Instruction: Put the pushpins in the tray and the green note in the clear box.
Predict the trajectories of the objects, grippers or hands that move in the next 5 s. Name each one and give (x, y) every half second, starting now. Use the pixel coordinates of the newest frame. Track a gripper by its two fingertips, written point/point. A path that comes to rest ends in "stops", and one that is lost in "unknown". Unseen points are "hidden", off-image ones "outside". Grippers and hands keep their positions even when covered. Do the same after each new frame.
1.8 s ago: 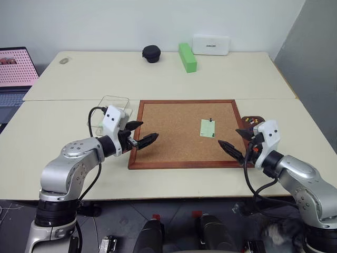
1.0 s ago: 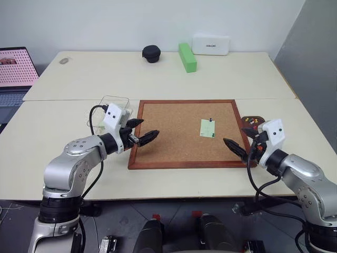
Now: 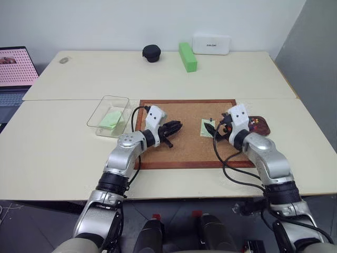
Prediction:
left gripper: (181, 122)/(183, 124) (185, 127)/(186, 129) (187, 129)/(188, 130) stops
right gripper: (204, 123)/(222, 114) (202, 121)/(219, 113) (202, 120)/(216, 114) (205, 120)/(213, 116) (212, 118)/(215, 116) (232, 118)/(234, 117) (251, 119)/(253, 118) (252, 119)/(260, 117) (246, 118)/(265, 115) (233, 123)/(246, 120) (219, 128)/(227, 125)

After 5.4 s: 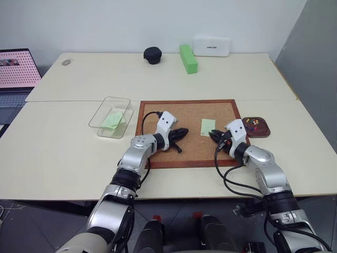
green pushpin: (213, 135) hidden hidden hidden hidden hidden hidden (254, 125) stops
green paper note: (207, 128) (207, 128) (207, 128) (207, 128) (207, 128) (207, 128) (207, 128) (207, 128) (207, 128) (207, 127) (210, 121)
right gripper: (209, 132)/(212, 130) (209, 126)/(211, 124) (214, 118)/(215, 116) (239, 117)/(241, 116) (256, 120)/(261, 119) (244, 119)/(260, 116) (205, 124)/(220, 115) (193, 134)/(205, 125) (197, 134)/(202, 130) (200, 129)/(202, 127) (203, 121)/(205, 120)

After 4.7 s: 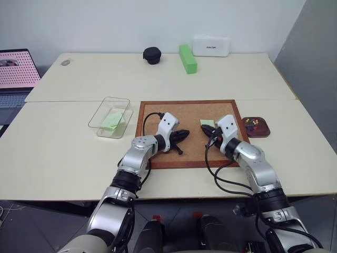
green paper note: (207, 127) (212, 117) (211, 111) (200, 110) (189, 119) (192, 114) (204, 124) (216, 134) (220, 141) (218, 143) (215, 135)
left gripper: (189, 131)/(190, 132) (187, 125)/(189, 128) (194, 106)/(192, 111) (203, 107)/(201, 112) (201, 109)/(200, 112) (199, 112)/(197, 115) (209, 123)/(209, 125) (220, 133)/(221, 135) (224, 141)/(225, 142) (222, 143)/(223, 144) (218, 135)/(219, 136)
right gripper: (201, 126)/(202, 125) (205, 118)/(207, 116) (203, 120)/(205, 117) (193, 123)/(194, 120) (193, 124)/(194, 121) (199, 117)/(201, 114) (221, 119)/(229, 116) (243, 121)/(258, 117) (251, 121)/(271, 118) (251, 121)/(273, 118) (242, 120)/(264, 115)

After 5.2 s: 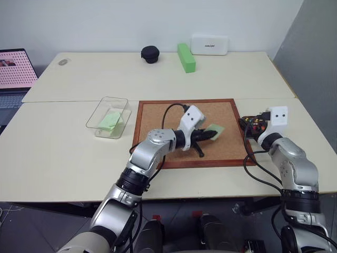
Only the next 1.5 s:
green paper note: (213, 132) (143, 89) (113, 111) (112, 119)
left gripper: (216, 131)/(217, 133) (147, 89)/(149, 90) (109, 107)/(114, 107) (96, 105)/(118, 104)
right gripper: (239, 119)/(260, 114) (201, 115)/(220, 102) (188, 121)/(204, 105) (185, 126)/(201, 109)

